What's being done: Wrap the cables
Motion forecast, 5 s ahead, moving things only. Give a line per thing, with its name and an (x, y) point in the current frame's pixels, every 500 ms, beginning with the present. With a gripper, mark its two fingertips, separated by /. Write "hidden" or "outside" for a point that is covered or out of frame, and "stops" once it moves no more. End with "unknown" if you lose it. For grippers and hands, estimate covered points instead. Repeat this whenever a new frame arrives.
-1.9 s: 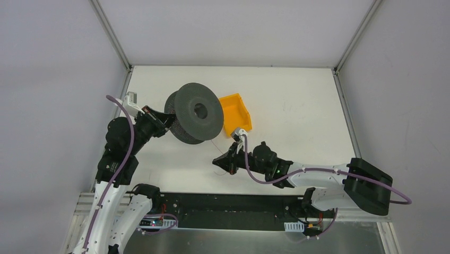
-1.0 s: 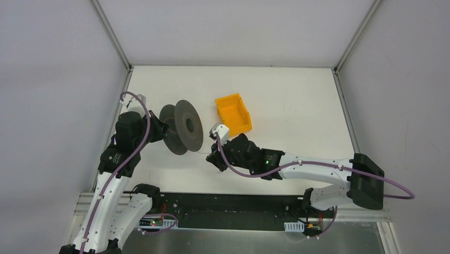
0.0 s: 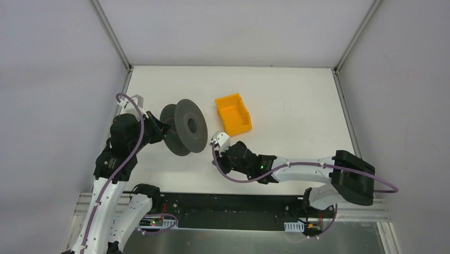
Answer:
dark grey spool: (184, 127) (189, 129) (187, 125) (184, 132) (185, 138) (187, 146) (195, 152) (203, 159) (207, 154) (209, 149) (207, 143)
thin red wire: (207, 146) (215, 147) (213, 146) (194, 140) (197, 136) (195, 139) (201, 142) (207, 146) (206, 142) stops
robot's left gripper: (169, 125)/(169, 125) (173, 126)/(173, 126) (171, 122)/(171, 122) (171, 126)/(171, 125) (174, 130)/(175, 130) (181, 134)/(182, 134) (191, 139)/(192, 140) (198, 145)/(199, 145) (200, 137)/(201, 137) (203, 129)/(203, 129) (200, 120)/(200, 120)
robot's right gripper: (213, 161)/(214, 160) (217, 157)/(219, 156) (218, 159)/(218, 159) (210, 146)/(210, 146) (200, 140)/(200, 140) (198, 129)/(198, 129) (212, 135)/(212, 135) (232, 145)/(232, 144) (230, 149)/(230, 149) (229, 140)/(229, 140) (227, 134)/(227, 134)

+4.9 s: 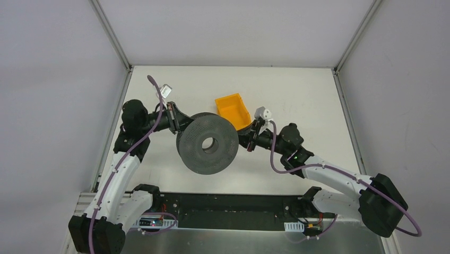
dark grey spool: (207, 143) (207, 143) (207, 142) (206, 146) (206, 148) (205, 149) stops
thin red wire: (208, 141) (208, 140) (207, 140) (207, 143) (206, 144) (206, 145) (205, 148) stops
robot's left gripper: (200, 120)/(200, 120) (198, 118)/(199, 118) (198, 118)/(198, 119) (199, 123)/(199, 123) (199, 125)/(199, 125) (199, 125)/(199, 125) (201, 129)/(201, 129) stops
robot's right gripper: (228, 134)/(228, 134) (224, 132)/(224, 132) (225, 133)/(226, 132) (228, 131)/(229, 130) (234, 131)/(237, 129) (237, 134)/(239, 132) (239, 127)/(242, 122) (234, 131)/(233, 121) (228, 132)/(227, 122) (224, 130)/(224, 121) (223, 127)/(222, 125)

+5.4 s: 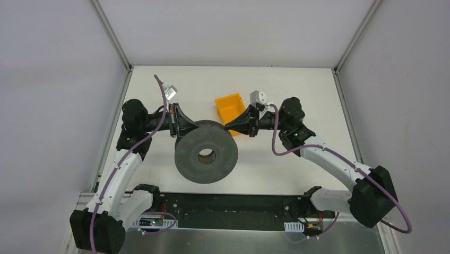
dark grey spool: (206, 152) (207, 147) (209, 143) (211, 139) (211, 138) (210, 137) (210, 135) (210, 133) (211, 129) (203, 112) (194, 104)
robot's left gripper: (202, 127)/(202, 127) (203, 123)/(203, 123) (203, 119)/(203, 119) (203, 115)/(203, 115) (202, 113)/(202, 113) (202, 114)/(202, 114) (201, 115)/(201, 115) (200, 113)/(201, 113) (199, 109)/(199, 109) (192, 103)/(192, 102) (179, 99)/(179, 99)
robot's right gripper: (225, 126)/(225, 126) (229, 125)/(229, 125) (230, 133)/(230, 133) (229, 139)/(229, 139) (227, 135)/(227, 135) (228, 132)/(228, 132) (224, 136)/(224, 136) (226, 132)/(227, 129) (238, 141)/(241, 134) (244, 154)/(250, 143) (244, 154)/(256, 138)

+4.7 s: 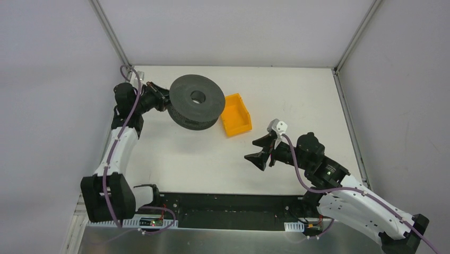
dark grey spool: (196, 102) (192, 106) (190, 112) (188, 116) (187, 119) (188, 122) (190, 126) (196, 129) stops
robot's left gripper: (182, 93)/(182, 93) (179, 99)/(179, 99) (179, 107)/(179, 106) (178, 112)/(179, 110) (176, 117)/(178, 114) (173, 123)/(176, 119) (171, 125)/(174, 121) (169, 129)/(172, 124) (167, 135)/(170, 131) (175, 150)/(178, 146) (180, 151)/(181, 150)
robot's right gripper: (245, 155)/(252, 143) (244, 151)/(258, 136) stops

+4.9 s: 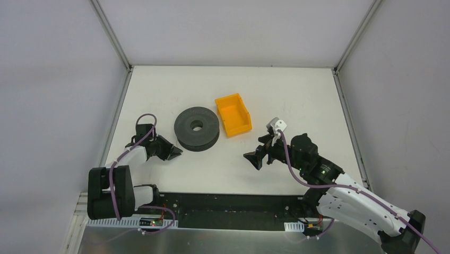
thin red wire: (193, 135) (193, 135) (193, 135) (193, 135) (195, 144) (195, 147) (195, 147) (195, 147) (199, 139) stops
robot's left gripper: (180, 152)/(181, 150) (175, 141)/(176, 140) (173, 131)/(173, 130) (173, 125)/(173, 125) (177, 114)/(177, 113) (164, 118)/(165, 117) (162, 127)/(165, 125) (165, 135)/(168, 132) (170, 142)/(172, 140) stops
robot's right gripper: (244, 154)/(258, 139) (244, 155)/(258, 140) (244, 155)/(257, 140) (244, 156)/(257, 141) (243, 156)/(257, 141) (234, 148)/(247, 141) (210, 157)/(216, 154) (204, 155)/(207, 154) (206, 146)/(206, 146) (209, 141)/(209, 141) (211, 137)/(211, 137)

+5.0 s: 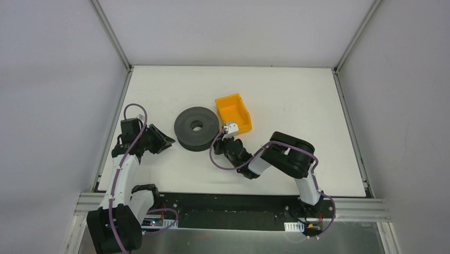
robot's left gripper: (171, 143)/(174, 140) (172, 143)/(174, 140) (172, 143)/(174, 140) (171, 142)/(174, 139) (170, 140)/(173, 137) (167, 138)/(170, 135) (167, 138)/(170, 135) (167, 138)/(170, 135) (167, 138)/(170, 135) (168, 137)/(172, 134) (174, 133)/(189, 137)
robot's right gripper: (211, 137)/(211, 137) (213, 135)/(213, 135) (212, 134)/(214, 134) (217, 138)/(220, 137) (219, 139)/(220, 139) (212, 138)/(213, 137) (211, 137)/(211, 137) (209, 134)/(210, 134) (210, 136)/(211, 136) (219, 132)/(223, 132) (236, 135)/(256, 132)

